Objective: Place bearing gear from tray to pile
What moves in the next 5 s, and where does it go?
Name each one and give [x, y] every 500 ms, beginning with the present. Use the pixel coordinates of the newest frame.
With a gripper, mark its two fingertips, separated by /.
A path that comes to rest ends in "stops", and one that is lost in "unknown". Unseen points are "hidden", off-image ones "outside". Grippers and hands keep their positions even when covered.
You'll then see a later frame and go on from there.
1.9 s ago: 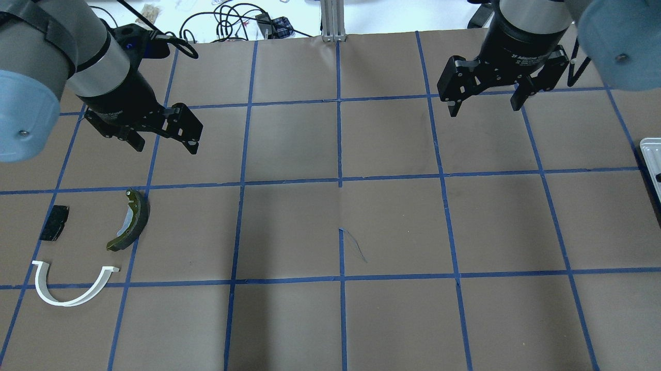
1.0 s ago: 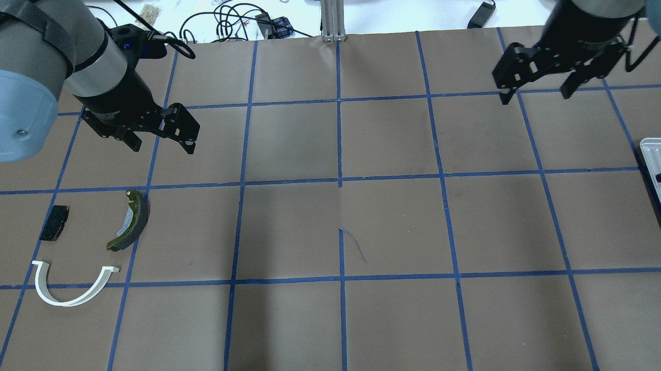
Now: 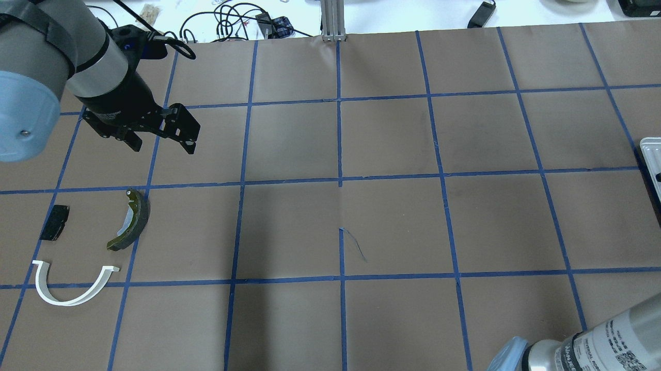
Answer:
small black bearing gear: hidden hidden hidden hidden hidden hidden hidden [537, 107] [406, 142] [364, 171] [322, 200]
robot's right gripper: outside outside outside outside outside outside outside [547, 101]/[557, 99] [412, 141]/[421, 141] [320, 197]/[330, 197] [307, 206]/[321, 206]

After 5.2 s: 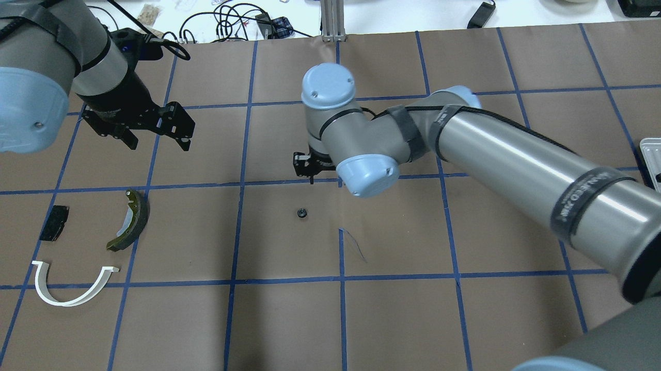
small black bearing gear: [302, 213] [302, 213] [302, 213] [302, 213] [302, 213] [302, 213] [302, 213] [297, 210] [254, 177] [205, 153] [125, 173]
robot's left gripper: [139, 146]/[187, 147] [175, 153]/[220, 154] [237, 174]/[278, 178] [264, 189]/[302, 192] [280, 194]/[315, 198] [285, 200]/[314, 203] [286, 206]/[313, 209] [294, 209]/[305, 210] [284, 185]/[293, 186] [201, 145]/[210, 146] [115, 168]/[125, 169]
robot's right gripper: [321, 183]/[350, 184] [439, 128]/[479, 120] [577, 124]/[613, 106] outside outside outside outside outside outside outside outside

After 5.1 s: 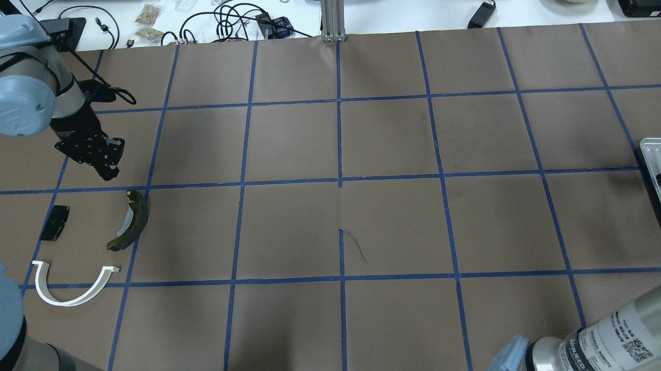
small black bearing gear: [108, 177] [94, 197] [100, 210] [102, 217] [103, 218] [104, 224] [104, 224] [104, 224] [104, 224] [104, 224] hidden
small black bearing gear: [658, 177] [658, 175] [645, 157] [601, 134] [480, 125] [333, 162] hidden hidden hidden [295, 218] [295, 218]
robot's left gripper: [106, 174]/[116, 175] [91, 194]/[100, 194] [98, 208]/[107, 208] [100, 214]/[109, 214] [101, 215]/[109, 216] [87, 208]/[116, 210] [67, 176]/[105, 178] [100, 137]/[140, 138] [196, 135]/[236, 136] [257, 164]/[296, 166] [268, 199]/[305, 201]
robot's right gripper: outside outside outside [593, 125]/[600, 120] [471, 122]/[480, 119] [346, 168]/[356, 167] [294, 222]/[305, 221] [307, 184]/[341, 181] [376, 127]/[424, 124] [435, 100]/[490, 100] [461, 96]/[517, 97]

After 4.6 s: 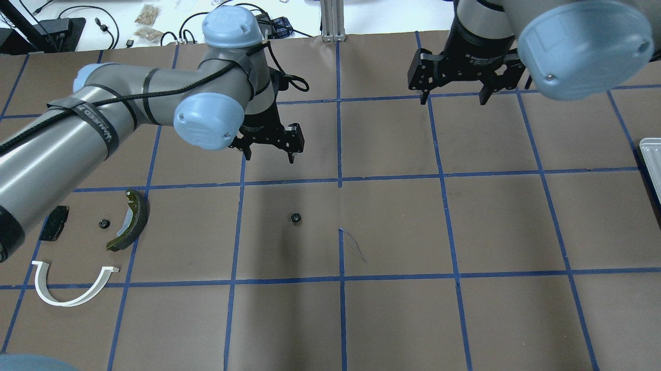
small black bearing gear: [295, 218] [295, 218] [295, 218] [295, 218] [295, 218] [294, 217] [277, 213] [204, 199] [131, 185] [72, 176] [75, 196]
robot's left gripper: [260, 167]/[298, 170] [268, 201]/[305, 203] [274, 209]/[307, 211] [278, 213]/[308, 216] [279, 217]/[306, 220] [283, 219]/[303, 220] [285, 209]/[294, 210] [231, 162]/[241, 161] [123, 148]/[133, 147] [67, 180]/[76, 180] [71, 205]/[79, 205]
robot's right gripper: [441, 98]/[496, 98] [461, 96]/[518, 98] [463, 104]/[520, 104] [465, 109]/[522, 107] stops

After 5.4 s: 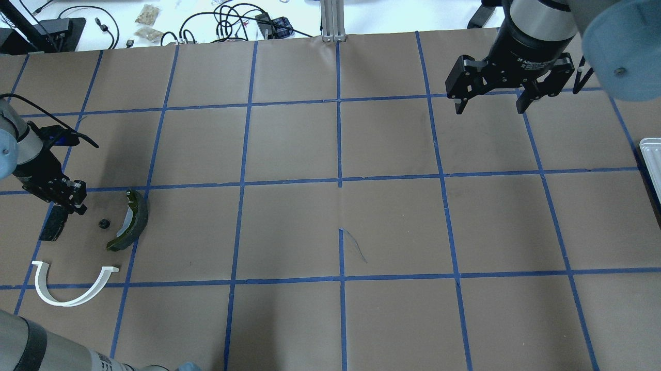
small black bearing gear: [77, 210] [83, 215] [89, 219] [95, 223] stops
robot's left gripper: [79, 217]/[87, 218] [85, 223]/[93, 224] [87, 225]/[95, 225] [83, 224]/[100, 225] [71, 210]/[100, 212] [72, 173]/[109, 175] [97, 135]/[141, 139] [147, 131]/[196, 133] [154, 148]/[204, 152] [150, 151]/[200, 155] [149, 152]/[199, 156]

